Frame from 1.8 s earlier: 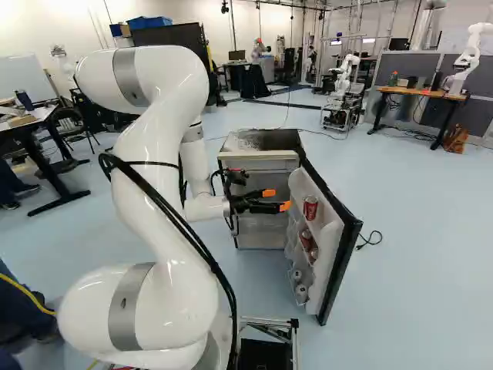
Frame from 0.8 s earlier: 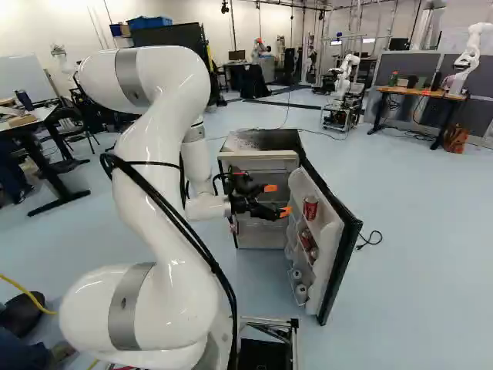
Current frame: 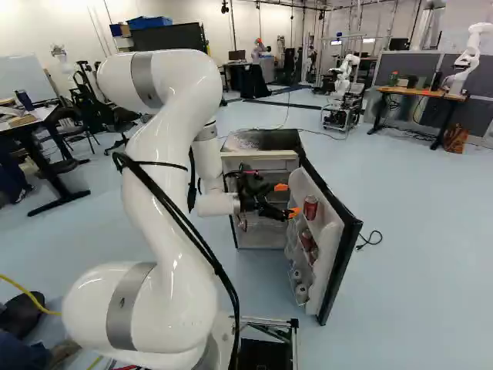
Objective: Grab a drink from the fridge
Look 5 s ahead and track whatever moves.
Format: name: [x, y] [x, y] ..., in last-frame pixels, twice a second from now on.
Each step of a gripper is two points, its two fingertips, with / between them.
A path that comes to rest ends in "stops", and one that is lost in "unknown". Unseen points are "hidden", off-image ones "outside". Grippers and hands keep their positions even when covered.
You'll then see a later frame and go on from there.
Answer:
gripper: [287, 187]/[300, 210] [294, 187]/[306, 212] [294, 194]/[306, 218] [298, 193]/[309, 217] [301, 192]/[312, 217] [305, 194]/[314, 216] [307, 198]/[315, 214] [309, 200]/[315, 212] stops

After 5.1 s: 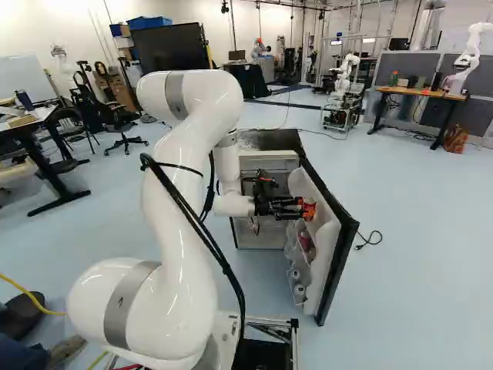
red soda can: [308, 210] [306, 208] [303, 206] [300, 205] [296, 204] [290, 203] [279, 198] [269, 192] [261, 191] [252, 189] [244, 184]
gripper: [306, 202]/[312, 214] [304, 201]/[311, 213] [302, 201]/[309, 211] [299, 200]/[307, 210] [296, 199]/[303, 209] [290, 197]/[298, 207] [278, 192]/[287, 201] [269, 188]/[277, 196] [260, 187]/[269, 194] [251, 185]/[260, 193] [242, 180]/[252, 187]

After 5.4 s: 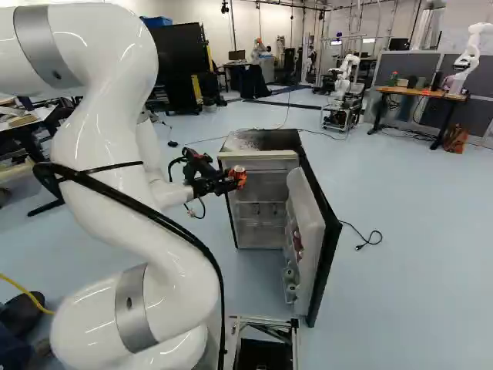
red soda can: [239, 177] [234, 166] [230, 154] [227, 144] [228, 141] [229, 139] [233, 140] [237, 139] [241, 140] [245, 141] [248, 142]
gripper: [236, 173]/[246, 180] [231, 161]/[241, 169] [225, 148]/[236, 155] [222, 140]/[233, 145] [222, 138]/[234, 143] [224, 137]/[236, 142] [227, 138]/[240, 143] [231, 137]/[245, 141] [235, 138]/[249, 141] [239, 138]/[254, 141] [241, 139]/[256, 141]

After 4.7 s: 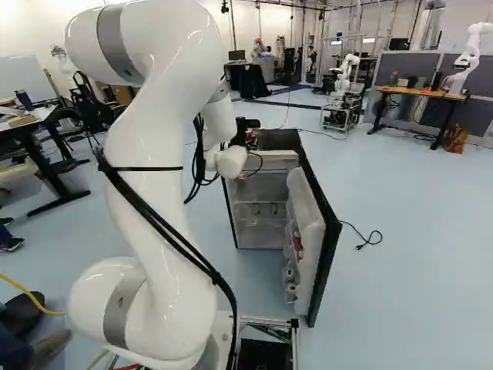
gripper: [241, 139]/[256, 141] [242, 139]/[256, 142] [240, 139]/[258, 141] [236, 139]/[263, 140] [235, 139]/[265, 140] [235, 139]/[265, 140] [232, 141]/[262, 142] [229, 145]/[261, 148] [228, 151]/[263, 153] [234, 151]/[271, 154] [250, 150]/[287, 154]

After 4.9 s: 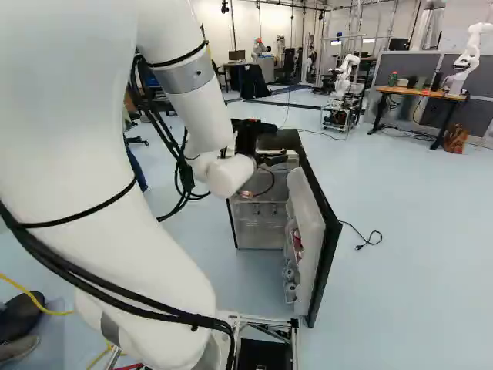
gripper: [246, 150]/[284, 153] [263, 150]/[299, 156] [277, 154]/[313, 163] [280, 156]/[316, 166] [289, 157]/[325, 171] [298, 158]/[334, 175] [306, 160]/[342, 181] [310, 167]/[349, 190] [318, 170]/[354, 195] [325, 170]/[357, 193] [326, 175]/[358, 197]

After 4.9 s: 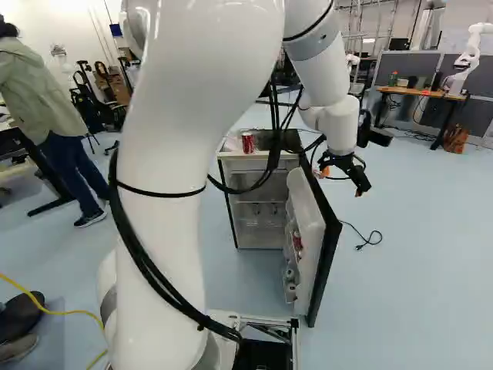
mini fridge door: [311, 240] [311, 240] [311, 240] [311, 240] [311, 240] [311, 240] [311, 240] [311, 240] [304, 240] [293, 240] [283, 239]
gripper: [326, 173]/[357, 196] [329, 180]/[360, 202] [330, 184]/[360, 207] [330, 188]/[360, 212] [331, 193]/[360, 217] [333, 199]/[362, 224] [334, 205]/[364, 232] [330, 207]/[360, 236] [323, 208]/[353, 238] [315, 209]/[344, 237] [307, 210]/[336, 236]

